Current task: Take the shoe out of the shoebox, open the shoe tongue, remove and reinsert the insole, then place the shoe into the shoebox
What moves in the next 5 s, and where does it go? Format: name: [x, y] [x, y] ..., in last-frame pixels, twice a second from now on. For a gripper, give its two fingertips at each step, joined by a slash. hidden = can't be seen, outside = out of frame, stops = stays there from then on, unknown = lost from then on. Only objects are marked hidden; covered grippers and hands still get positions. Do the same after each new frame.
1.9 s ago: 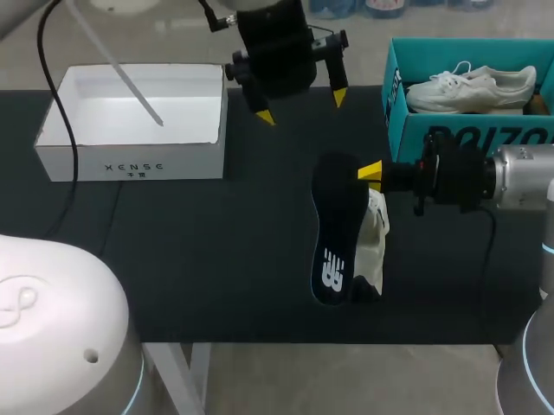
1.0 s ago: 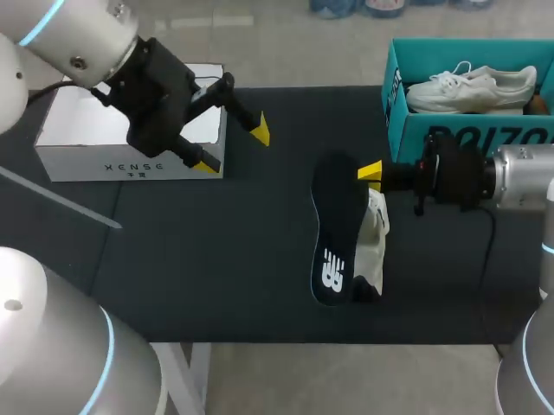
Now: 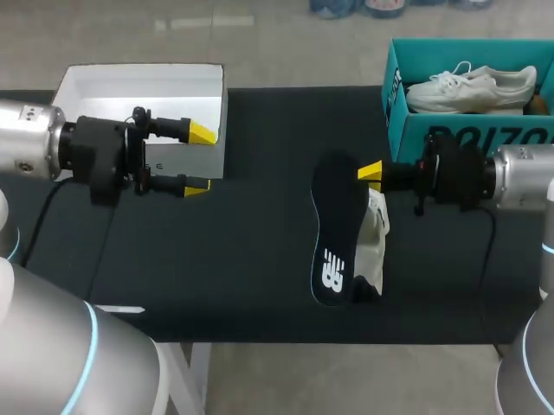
black insole: [338, 225] [338, 225] [338, 225] [338, 225] [338, 224] [338, 222] [338, 222] [328, 221] [314, 218] [306, 218] [304, 214]
robot's left gripper: [214, 144]/[209, 185] [261, 182]/[261, 214] [309, 200]/[307, 228] [324, 200]/[319, 226] [327, 212]/[324, 222] [329, 217]/[328, 221] [330, 218]/[330, 219] [318, 218]/[318, 219] [305, 214]/[305, 215] [299, 213]/[298, 214] [296, 209]/[296, 211]
robot's right gripper: [358, 176]/[358, 177] [358, 176]/[358, 177] [358, 176]/[358, 177] [358, 176]/[358, 177] [358, 176]/[358, 177] [358, 176]/[358, 177] [359, 173]/[359, 179] [395, 169]/[408, 196] [421, 179]/[452, 197] [435, 220]/[477, 208] [458, 234]/[490, 215]

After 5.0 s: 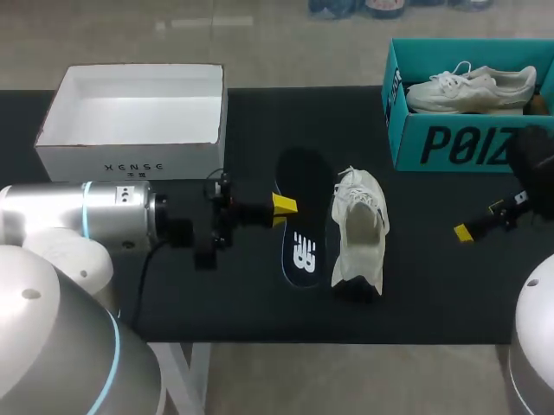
black insole: [304, 214] [301, 214] [303, 214] [305, 214] [309, 220] [317, 237] [326, 254] [328, 260] [340, 271] [361, 260] [361, 252]
robot's left gripper: [296, 209]/[296, 211] [293, 209]/[293, 210] [297, 208]/[296, 209] [297, 208]/[296, 209] [296, 208]/[296, 209] [307, 242]/[307, 243] [320, 254]/[320, 255] [319, 254]/[319, 255] [332, 265]/[331, 267] [353, 252]/[352, 253] [354, 249]/[354, 250]
robot's right gripper: [458, 234]/[490, 215] [471, 240]/[495, 217] stops

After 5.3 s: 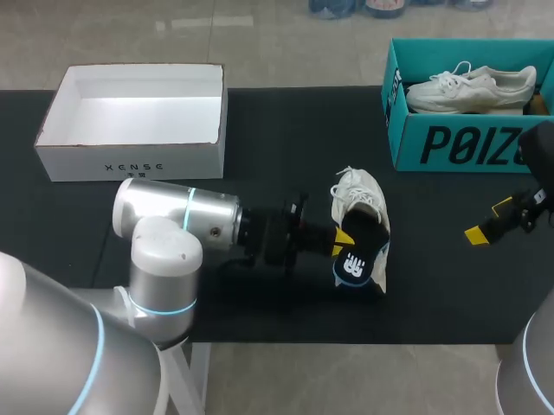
black insole: [361, 244] [361, 231] [361, 224] [362, 225] [363, 225] [365, 222] [365, 220] [364, 220] [362, 222] [358, 224] [358, 225]
robot's left gripper: [353, 246]/[353, 247] [353, 238]/[353, 239] [359, 229]/[359, 230] [361, 223]/[359, 241] [358, 233]/[357, 243] [370, 227]/[370, 229] [367, 232]/[367, 234] [368, 228]/[367, 229] [360, 226]/[359, 228] [364, 217]/[355, 242] [369, 216]/[357, 260]

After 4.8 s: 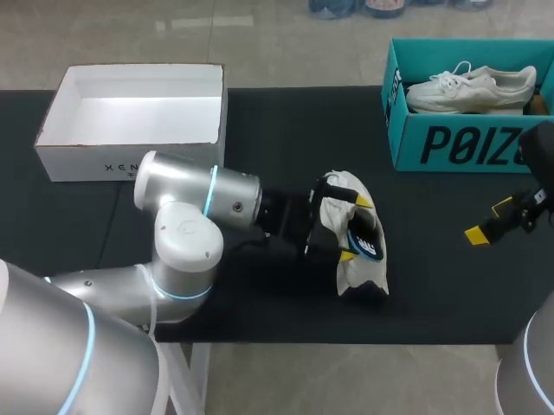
robot's left gripper: [372, 212]/[359, 254] [359, 210]/[350, 255] [352, 223]/[347, 260] [349, 229]/[345, 259] [362, 226]/[358, 250] [367, 236]/[366, 238] [369, 243]/[369, 245] [362, 241]/[362, 243] [370, 218]/[363, 248] [362, 218]/[356, 263] [359, 230]/[358, 254]

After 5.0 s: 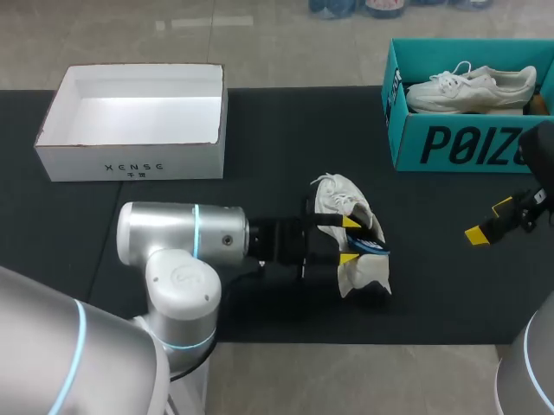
robot's left gripper: [359, 230]/[358, 254] [365, 226]/[362, 251] [369, 234]/[366, 253] [370, 244]/[369, 247] [363, 238]/[363, 240] [373, 240]/[373, 242] [364, 212]/[357, 243] [362, 210]/[348, 238] [352, 234]/[352, 234] [352, 239]/[352, 239] [363, 240]/[363, 240]

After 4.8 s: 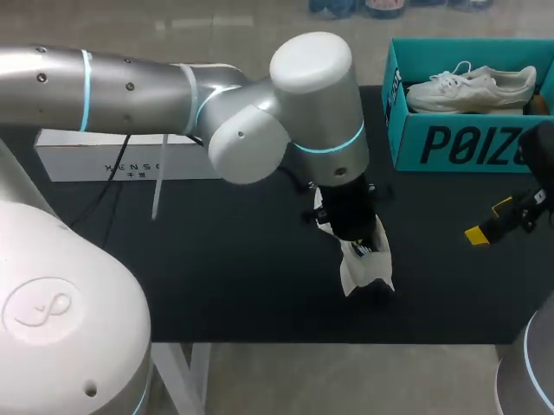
robot's left gripper: [355, 240]/[355, 240] [366, 248]/[366, 248] [362, 262]/[362, 262] [373, 257]/[373, 257] [372, 253]/[372, 253] [374, 265]/[374, 265] [375, 259]/[375, 259] [370, 246]/[370, 246] [365, 230]/[365, 230] [364, 235]/[364, 235] [379, 223]/[379, 223]

